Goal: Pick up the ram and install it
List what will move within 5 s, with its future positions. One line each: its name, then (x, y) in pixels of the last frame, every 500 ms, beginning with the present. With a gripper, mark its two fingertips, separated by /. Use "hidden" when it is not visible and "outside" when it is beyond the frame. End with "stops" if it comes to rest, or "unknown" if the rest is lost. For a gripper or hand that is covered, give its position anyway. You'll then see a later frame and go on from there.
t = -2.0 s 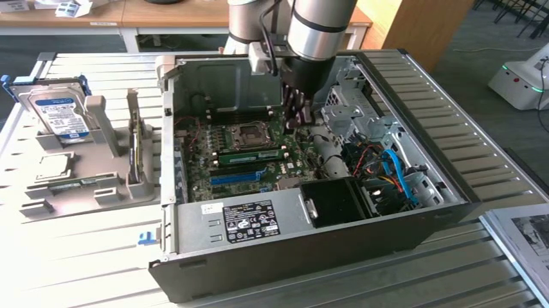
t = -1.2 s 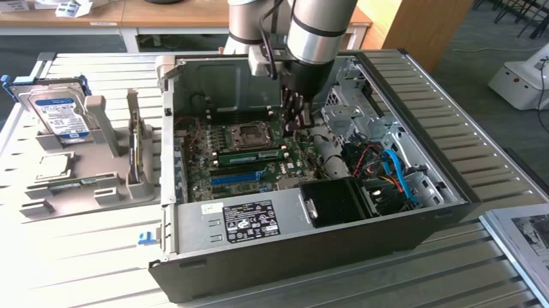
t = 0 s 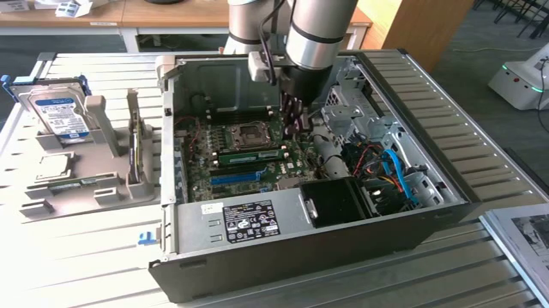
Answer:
robot gripper: (286, 139)/(285, 135) (285, 140)/(284, 136) (285, 141)/(284, 137) (285, 142)/(284, 139) (285, 143)/(284, 140) (284, 145)/(283, 141) (284, 146)/(283, 143) stops

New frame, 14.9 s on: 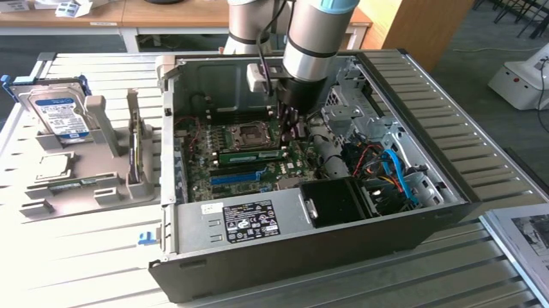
robot gripper: (283, 146)/(282, 143) (283, 145)/(282, 141) (284, 143)/(283, 140) (284, 143)/(283, 139) (284, 143)/(283, 139) (281, 143)/(280, 139) (279, 143)/(278, 139) (277, 143)/(276, 140) (274, 144)/(274, 140) stops

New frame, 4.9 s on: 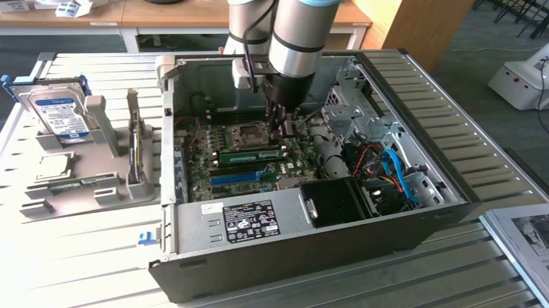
robot gripper: (271, 144)/(270, 140) (269, 144)/(268, 140) (267, 144)/(266, 141) (265, 144)/(264, 141) (262, 145)/(261, 141) (260, 145)/(259, 142) (258, 145)/(257, 142) (255, 145)/(254, 142) (252, 145)/(251, 142) (250, 146)/(249, 143) (247, 146)/(247, 143)

